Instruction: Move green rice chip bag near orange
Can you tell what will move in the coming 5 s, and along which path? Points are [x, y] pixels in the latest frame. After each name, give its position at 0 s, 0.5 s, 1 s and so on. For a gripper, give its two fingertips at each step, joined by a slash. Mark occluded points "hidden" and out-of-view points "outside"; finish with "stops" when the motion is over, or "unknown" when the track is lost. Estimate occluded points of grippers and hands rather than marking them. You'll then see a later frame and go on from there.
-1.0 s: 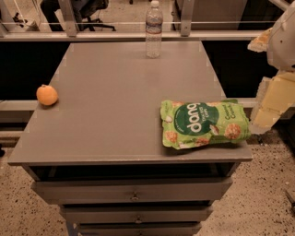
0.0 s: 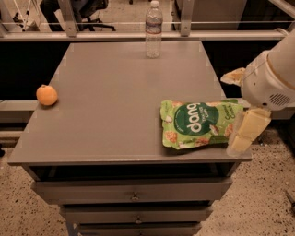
green rice chip bag: [205, 124] [204, 124] [201, 126] [200, 116] [203, 102] [194, 100] [162, 86] [122, 77] [96, 72] [88, 74] [86, 79]
robot gripper: [222, 79]/[233, 153] [208, 98]/[219, 160] [201, 106]/[205, 146] [200, 97]/[203, 127] [201, 85]/[204, 111] [193, 82]/[195, 109] [163, 69]/[164, 95] [125, 59]/[126, 85] [99, 56]/[100, 81] [91, 58]/[92, 82] [89, 64]/[89, 86]

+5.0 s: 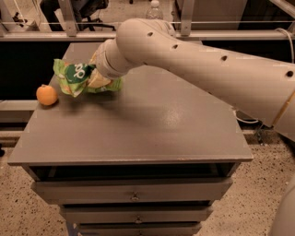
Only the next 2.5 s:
robot gripper: [89, 64]/[89, 86] [87, 67]/[88, 90] [87, 68]/[87, 91] [90, 58]/[88, 100] [101, 44]/[97, 103] [107, 37]/[103, 101]

